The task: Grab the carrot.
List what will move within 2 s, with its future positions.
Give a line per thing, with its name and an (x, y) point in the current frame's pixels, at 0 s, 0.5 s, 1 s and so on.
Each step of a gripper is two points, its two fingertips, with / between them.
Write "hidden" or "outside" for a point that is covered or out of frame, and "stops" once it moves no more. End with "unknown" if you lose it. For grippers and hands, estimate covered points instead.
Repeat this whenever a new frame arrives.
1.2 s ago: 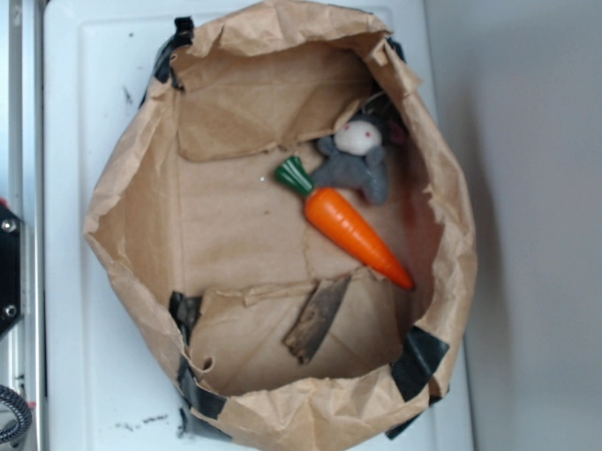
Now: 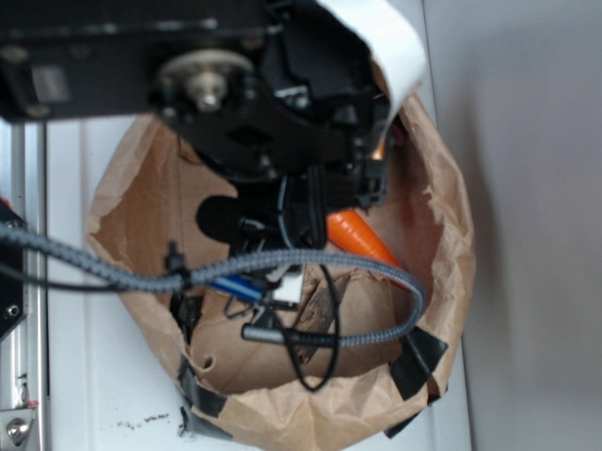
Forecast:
orange toy carrot: (344, 225) (344, 225) (341, 226) (333, 227) (316, 218)
brown piece of wood: (317, 319) (317, 319) (331, 320) (345, 322) (346, 321)
black robot gripper: (362, 155)/(277, 174) (383, 186)/(308, 209) (366, 208)/(320, 240) (353, 212)/(327, 247) (339, 203)/(315, 237)

